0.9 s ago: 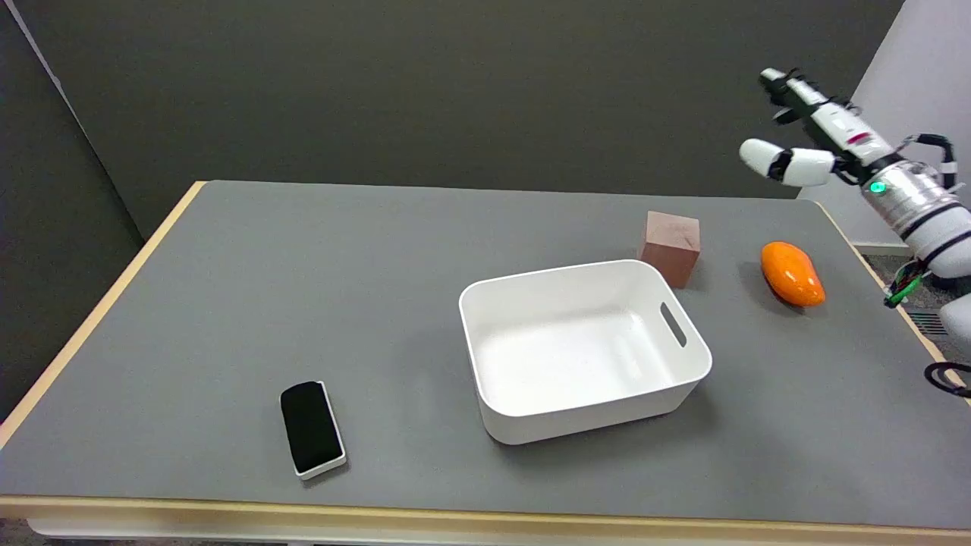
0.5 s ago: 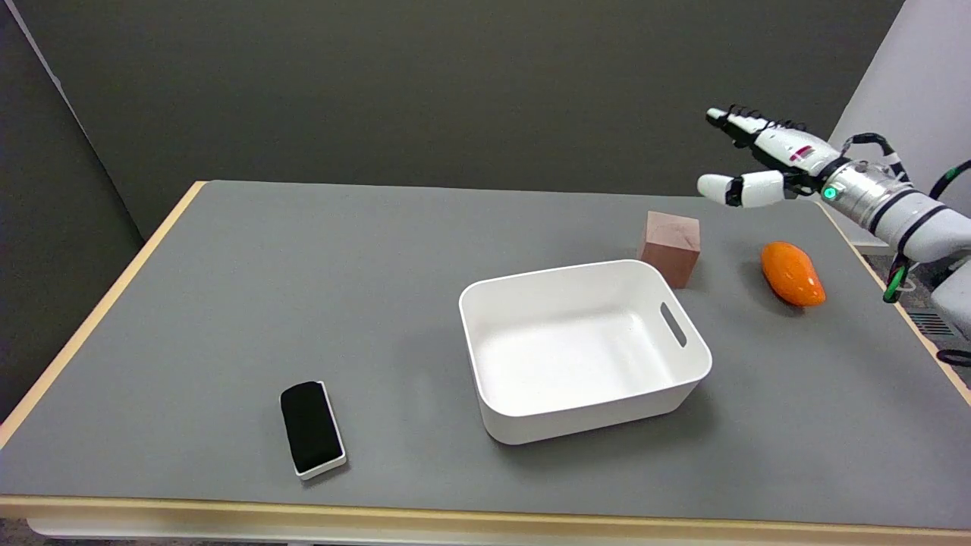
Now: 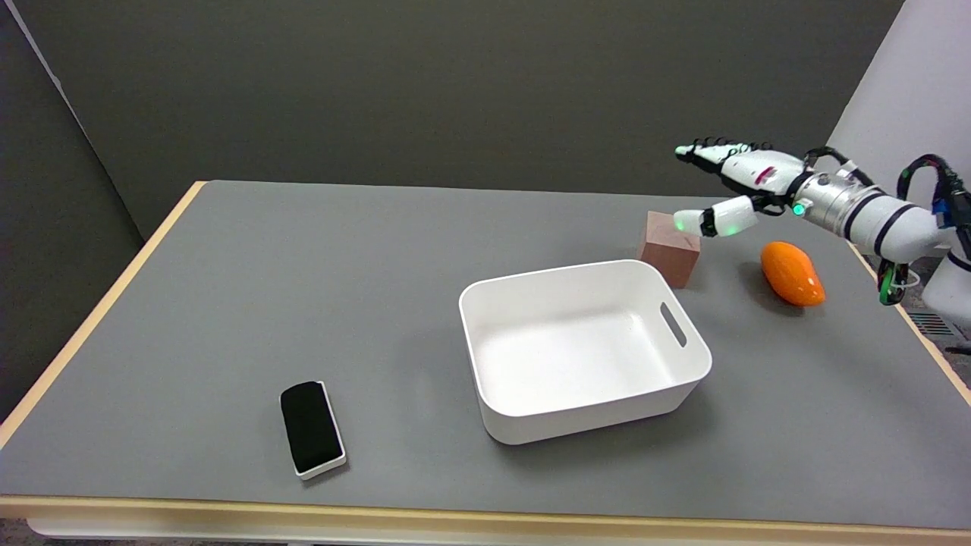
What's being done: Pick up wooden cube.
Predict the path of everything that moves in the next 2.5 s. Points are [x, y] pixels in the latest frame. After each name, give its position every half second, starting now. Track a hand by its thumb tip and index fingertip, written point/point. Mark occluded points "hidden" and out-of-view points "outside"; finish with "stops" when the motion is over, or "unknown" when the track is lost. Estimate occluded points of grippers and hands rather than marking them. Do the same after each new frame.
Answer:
white robot hand: [675, 220]/[677, 150] [659, 243]/[659, 177] [651, 252]/[655, 192] [650, 254]/[657, 199] [648, 257]/[658, 203] [642, 255]/[666, 200]

